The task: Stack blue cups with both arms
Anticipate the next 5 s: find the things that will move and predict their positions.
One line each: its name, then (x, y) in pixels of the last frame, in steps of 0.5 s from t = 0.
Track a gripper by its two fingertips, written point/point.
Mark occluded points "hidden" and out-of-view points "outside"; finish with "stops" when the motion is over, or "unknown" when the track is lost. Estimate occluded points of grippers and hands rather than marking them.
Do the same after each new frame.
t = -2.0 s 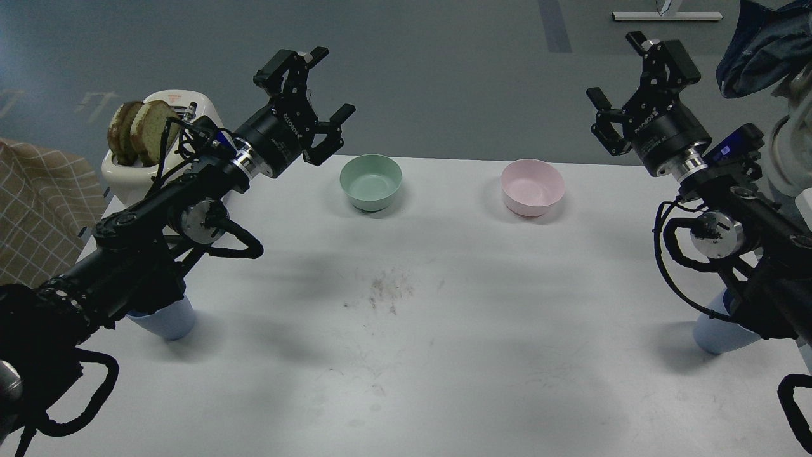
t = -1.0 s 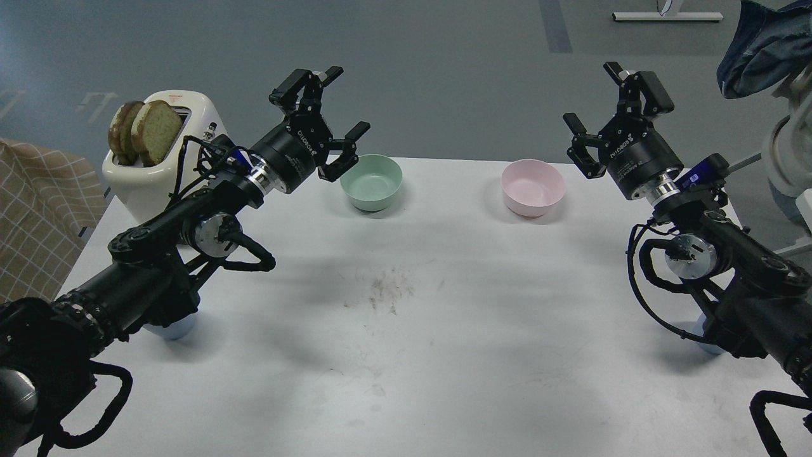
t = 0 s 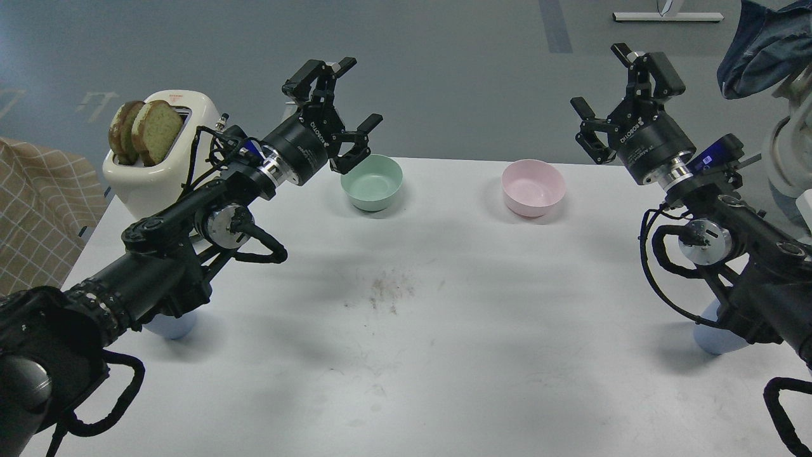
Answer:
blue cup: (159, 305) (159, 305) (159, 305) (159, 305) (159, 305) (159, 305) (159, 305) (159, 305) (159, 305) (161, 298) (167, 263)
robot's left gripper: (356, 61)/(381, 113) (338, 55)/(364, 107) (304, 35)/(333, 88) (303, 17)/(320, 73) (247, 73)/(226, 86) (166, 184)/(131, 187) (153, 242)/(112, 236) (151, 265)/(111, 260) (155, 285)/(119, 280) (148, 282)/(148, 282) (145, 272)/(145, 272)
robot's right gripper: (619, 45)/(578, 95) (622, 42)/(580, 92) (634, 27)/(592, 80) (630, 39)/(590, 91) (636, 40)/(596, 92) (635, 46)/(596, 97) (636, 58)/(597, 108) (643, 64)/(604, 113) (644, 67)/(605, 116) stops

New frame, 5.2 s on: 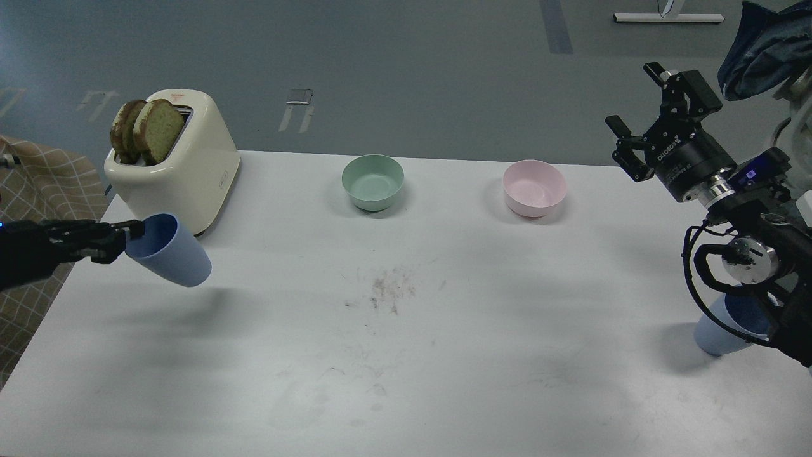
blue cup: (169, 250) (265, 168) (391, 177) (456, 227) (466, 254) (465, 267) (462, 268) stops
robot's left gripper: (142, 242)/(142, 242) (231, 125)/(231, 125) (402, 154)/(402, 154) (466, 204)/(466, 204) (469, 231)/(469, 231) (467, 243)/(467, 243) (469, 258)/(462, 234) (460, 247)/(444, 201) (469, 132)/(435, 104) (445, 8)/(409, 21) outside
robot's right gripper: (651, 66)/(612, 115) outside/(648, 54) outside outside outside outside outside outside outside outside outside

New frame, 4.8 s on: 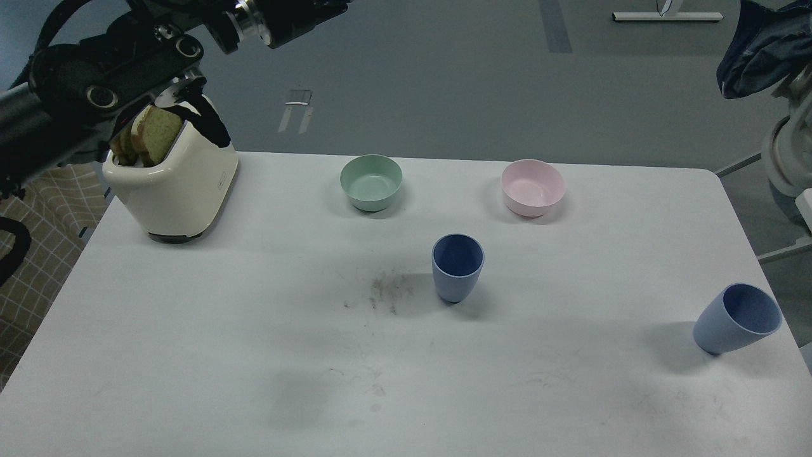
blue cup: (736, 320) (736, 320) (736, 320) (736, 320) (736, 320) (736, 320) (733, 321) (745, 292) (675, 182) (571, 194) (493, 214)
robot's left gripper: outside outside outside outside/(354, 9) outside/(359, 22) outside/(358, 26) stops
robot's right gripper: outside outside outside outside (764, 304)/outside (743, 316)/(784, 316) (741, 313)/(751, 313) (770, 288)/(770, 288) (700, 156)/(700, 156) (537, 136)/(537, 136) (504, 198)/(504, 198)

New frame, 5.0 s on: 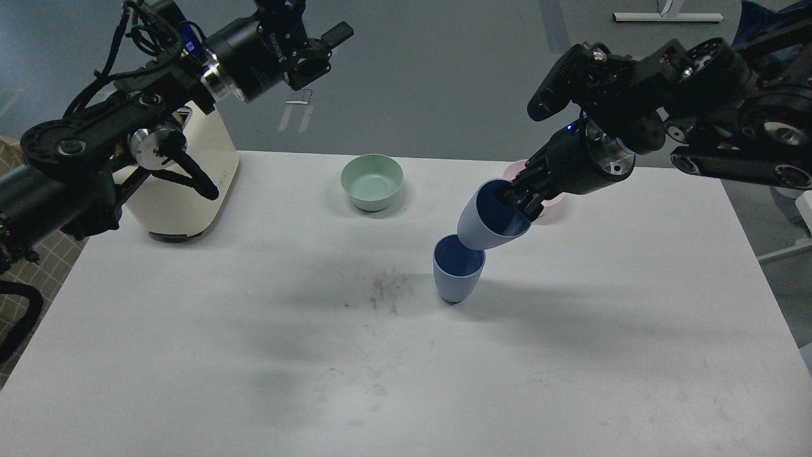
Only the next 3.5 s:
blue cup: (494, 215) (475, 228) (465, 239) (456, 250) (464, 248) (456, 249) stops
robot's left gripper: outside/(352, 25) outside/(349, 24) outside/(347, 22) outside/(347, 22) outside/(344, 22) outside/(322, 25) (318, 22)/(337, 75) (322, 87)/(341, 133)
robot's right gripper: (504, 199)/(504, 199) (487, 212)/(487, 212) (481, 219)/(485, 214) (477, 220)/(484, 212) (463, 169)/(501, 134) outside outside/(594, 30) (581, 50)/(555, 99)

